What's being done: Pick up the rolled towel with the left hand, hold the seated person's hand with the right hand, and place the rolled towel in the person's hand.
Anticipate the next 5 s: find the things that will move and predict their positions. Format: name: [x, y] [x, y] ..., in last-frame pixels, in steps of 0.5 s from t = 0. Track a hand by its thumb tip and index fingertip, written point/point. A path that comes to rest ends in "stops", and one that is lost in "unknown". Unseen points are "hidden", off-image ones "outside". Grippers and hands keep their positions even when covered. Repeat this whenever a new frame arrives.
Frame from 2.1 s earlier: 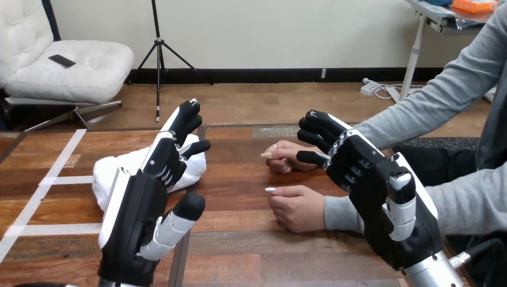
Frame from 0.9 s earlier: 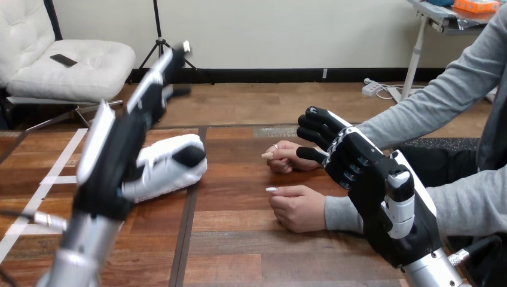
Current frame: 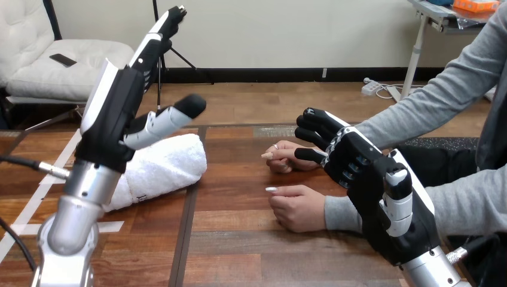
left robot hand: [202, 100]/[183, 9] [210, 94]/[184, 14] [212, 83]/[177, 11] [218, 79]/[181, 13] [224, 87]/[187, 27] [226, 99]/[188, 42] [222, 107]/[184, 55] [216, 117]/[177, 67] [213, 128]/[171, 83] [210, 139]/[166, 97] [206, 147]/[160, 107]
right robot hand: [397, 174]/[305, 112] [397, 172]/[305, 109] [397, 170]/[305, 107] [397, 172]/[306, 110] [397, 171]/[306, 108] [398, 169]/[305, 106] [400, 167]/[305, 103] [402, 166]/[306, 101] stops

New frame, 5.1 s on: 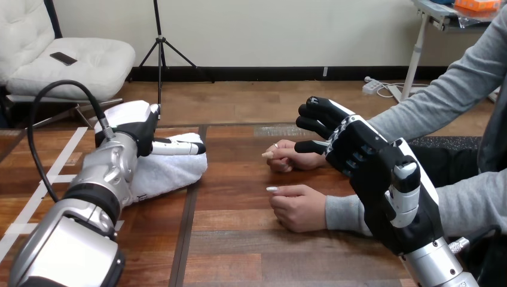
left robot hand: [205, 148]/[158, 109] [207, 155]/[159, 114] [204, 165]/[159, 124] [205, 176]/[160, 135] [207, 183]/[162, 143] [206, 185]/[162, 147] [204, 186]/[162, 148] [197, 186]/[160, 150] [187, 190]/[157, 151] [176, 194]/[155, 152] [175, 196]/[153, 154]
right robot hand: [406, 166]/[308, 101] [408, 166]/[309, 100] [412, 169]/[309, 99] [415, 172]/[310, 101] [417, 173]/[310, 102] [420, 176]/[311, 103] [422, 176]/[312, 100] [424, 177]/[312, 100] stops

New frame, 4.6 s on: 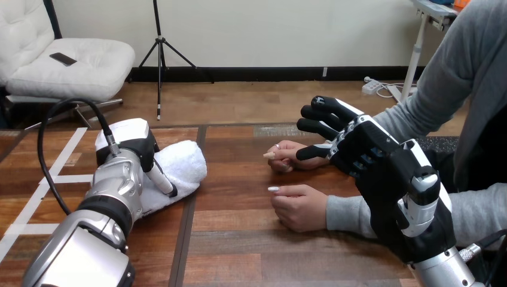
left robot hand: [174, 194]/[154, 152] [175, 196]/[152, 155] [178, 197]/[150, 157] [180, 197]/[148, 160] [183, 197]/[146, 162] [183, 197]/[146, 162] [180, 203]/[148, 162] [173, 207]/[153, 160] [175, 206]/[154, 159] [177, 205]/[156, 158] [182, 201]/[159, 155]
right robot hand: [426, 177]/[313, 100] [428, 176]/[315, 99] [430, 176]/[316, 98] [432, 176]/[317, 97] [433, 175]/[318, 97] [436, 174]/[322, 95] [436, 174]/[322, 94] [436, 174]/[322, 94] [435, 173]/[322, 94] stops

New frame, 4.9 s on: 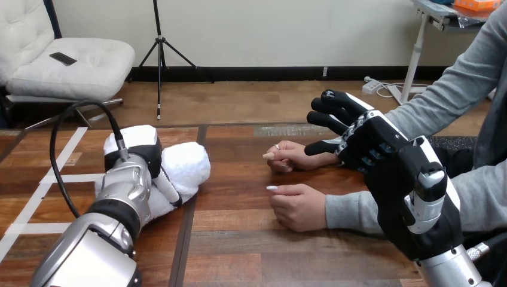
rolled white towel: [154, 183] [170, 171] [186, 158] [199, 151] [198, 168] [197, 184] [194, 198] [184, 206] [175, 215] [167, 208] [159, 180]
left robot hand: [179, 205]/[157, 158] [196, 188]/[170, 142] [213, 171]/[182, 127] [227, 160]/[192, 118] [228, 173]/[189, 132] [228, 187]/[186, 146] [227, 200]/[181, 160] [219, 207]/[168, 169] [210, 215]/[155, 178] [204, 210]/[141, 173] [200, 185]/[127, 146]
right robot hand: [433, 173]/[322, 94] [431, 173]/[322, 94] [430, 173]/[322, 94] [426, 174]/[322, 96] [412, 180]/[319, 110] [398, 186]/[316, 124] [383, 191]/[313, 137] [365, 189]/[311, 149] [347, 188]/[309, 161] [337, 180]/[309, 160] [338, 161]/[311, 139]

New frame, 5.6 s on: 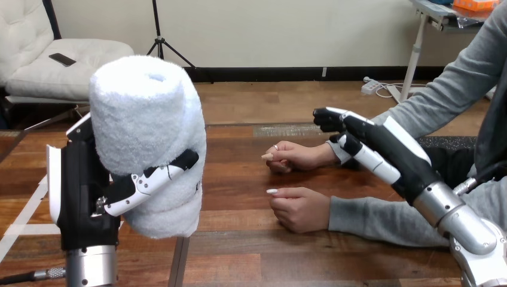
rolled white towel: [151, 146] [141, 143] [132, 145] [132, 146] [132, 147] [131, 147] [133, 148] stops
left robot hand: [196, 155]/[111, 115] [189, 151]/[100, 116] [183, 154]/[91, 119] [183, 155]/[91, 119] [182, 157]/[90, 120] [182, 157]/[90, 120] [183, 159]/[91, 121] stops
right robot hand: [340, 138]/[314, 115] [337, 138]/[315, 115] [325, 163]/[311, 136] [317, 177]/[309, 147] [309, 190]/[309, 157] [306, 203]/[309, 164] [305, 215]/[307, 169] [310, 223]/[311, 174] [317, 228]/[316, 176] [326, 231]/[323, 177] [337, 234]/[330, 180]
human hand (with ring) on the left: [263, 157]/[270, 164] [267, 163]/[274, 167] [269, 166]/[276, 170] [267, 163]/[275, 169] stops

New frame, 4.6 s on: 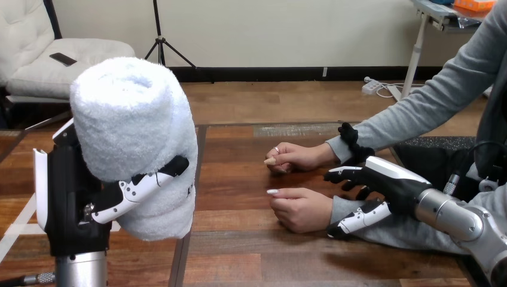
right robot hand: [328, 232]/[324, 178] [339, 235]/[332, 181] [344, 236]/[334, 186] [346, 238]/[335, 190] [344, 239]/[335, 191] [340, 239]/[333, 190] [336, 239]/[330, 189] [329, 237]/[327, 188] [320, 235]/[324, 187] [311, 233]/[322, 186] [307, 231]/[321, 186]
human hand on the right: [269, 192]/[273, 203] [268, 192]/[272, 203] [266, 193]/[270, 205] [263, 194]/[268, 205] [259, 196]/[266, 206] [256, 198]/[263, 207] [253, 201]/[261, 209] [252, 201]/[260, 209] [250, 201]/[258, 209] [247, 204]/[255, 211] [246, 205]/[254, 212]

